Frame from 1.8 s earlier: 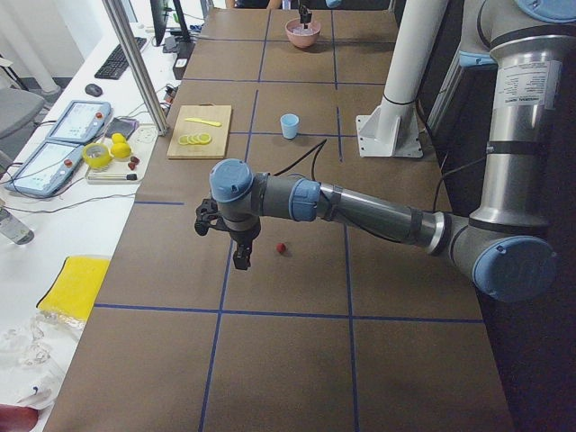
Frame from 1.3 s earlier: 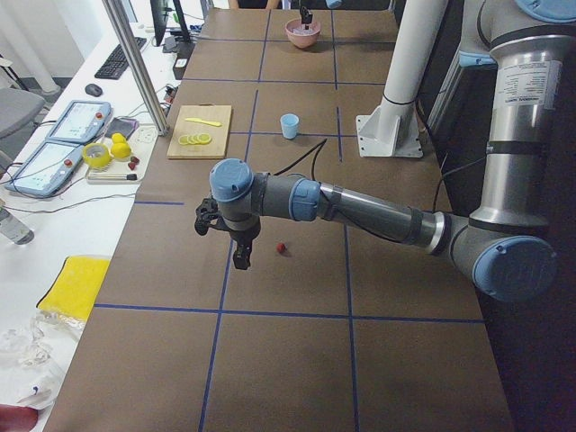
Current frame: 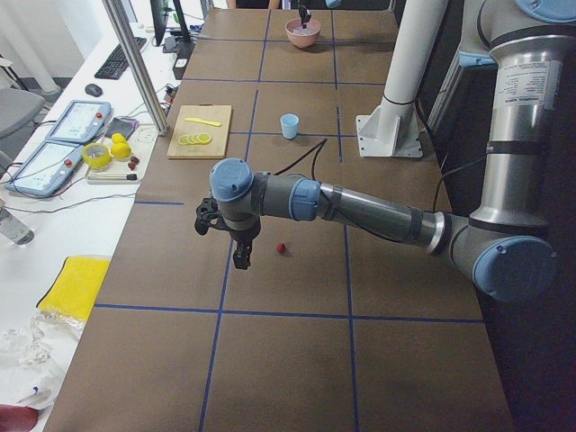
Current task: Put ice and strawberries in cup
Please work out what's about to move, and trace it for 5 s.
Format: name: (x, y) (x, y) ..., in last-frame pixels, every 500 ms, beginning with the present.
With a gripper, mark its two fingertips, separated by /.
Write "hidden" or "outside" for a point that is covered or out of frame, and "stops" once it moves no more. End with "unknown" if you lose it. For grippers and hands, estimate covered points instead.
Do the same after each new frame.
clear ice cube: (304, 27) (295, 25) (286, 23) (277, 45) (278, 74) (282, 101) (285, 112) (286, 116) (288, 119) hidden hidden
robot's left gripper: (247, 265)/(254, 235) (247, 265)/(254, 235) (247, 267)/(254, 237) (247, 268)/(254, 238) (247, 269)/(254, 239) (247, 269)/(254, 238) (247, 269)/(254, 239) (247, 269)/(254, 239) (247, 269)/(254, 239) (247, 265)/(253, 235) (255, 251)/(259, 224)
robot's right gripper: (297, 23)/(296, 21) (294, 16)/(292, 14) (281, 14)/(279, 12) (271, 40)/(271, 38) (274, 73)/(274, 70) (279, 102)/(279, 99) (283, 115)/(284, 112) (285, 116)/(286, 113) (285, 118)/(286, 108) (283, 110)/(284, 99) (277, 75)/(276, 64)

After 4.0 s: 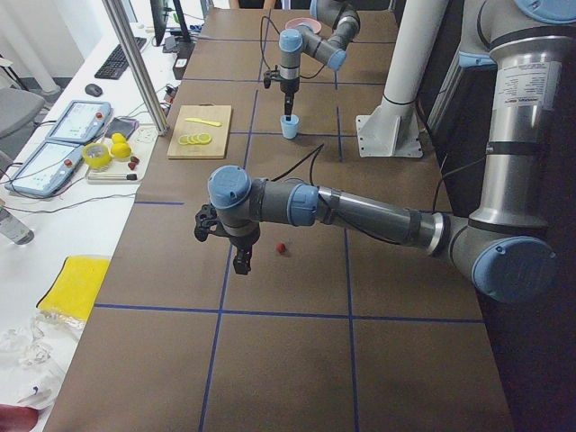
robot's left gripper: (247, 269)/(254, 239) (247, 264)/(254, 234) (256, 251)/(260, 224) (270, 255)/(271, 231) (276, 257)/(276, 234) (276, 254)/(277, 233) (278, 256)/(278, 234) (278, 256)/(279, 235) (279, 257)/(279, 235) (280, 258)/(280, 239) (280, 257)/(280, 240)
robot's right gripper: (285, 118)/(286, 108) (282, 108)/(283, 96) (277, 72)/(275, 61) (274, 51)/(271, 40) (274, 42)/(271, 31) stops

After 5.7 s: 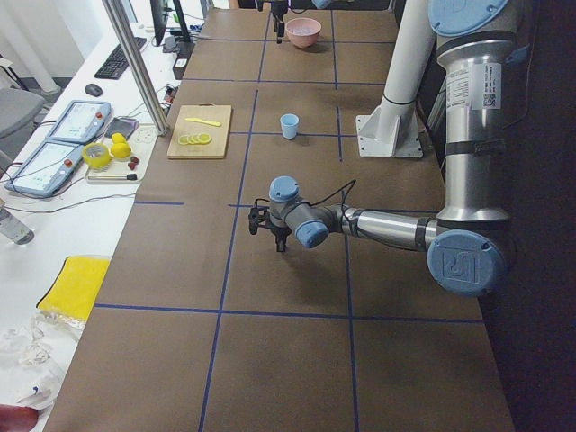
robot's left gripper: (281, 251)/(281, 244) (289, 239)/(289, 232) (291, 220)/(291, 212) (284, 186)/(284, 179) (287, 152)/(287, 146) (289, 130)/(288, 125) (288, 121)/(287, 116) (290, 114)/(290, 109) (291, 116)/(290, 111) (291, 118)/(290, 114) (291, 121)/(289, 110)
robot's right gripper: (274, 39)/(270, 28) (274, 39)/(270, 28) (273, 38)/(270, 27) (272, 31)/(269, 21) stops

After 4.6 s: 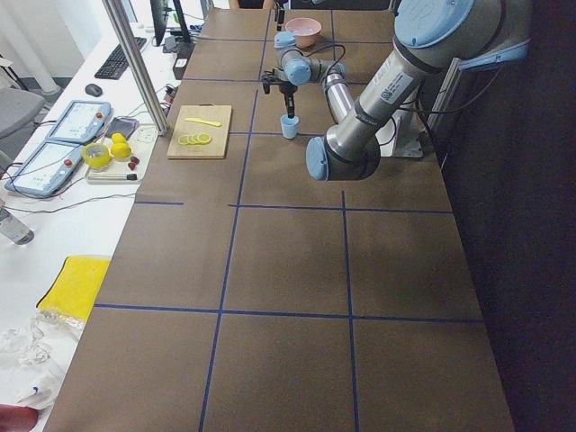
robot's left gripper: (291, 118)/(290, 114) (291, 121)/(289, 108) (285, 128)/(284, 114) (273, 148)/(277, 134) (259, 182)/(266, 163) (245, 247)/(253, 221) (244, 302)/(248, 270) (244, 315)/(248, 282) (238, 315)/(243, 282) (230, 314)/(236, 281) (226, 320)/(232, 287)
robot's right gripper: (273, 26)/(270, 17) (272, 26)/(270, 17) (271, 22)/(269, 13) (269, 9)/(266, 1) outside outside stops

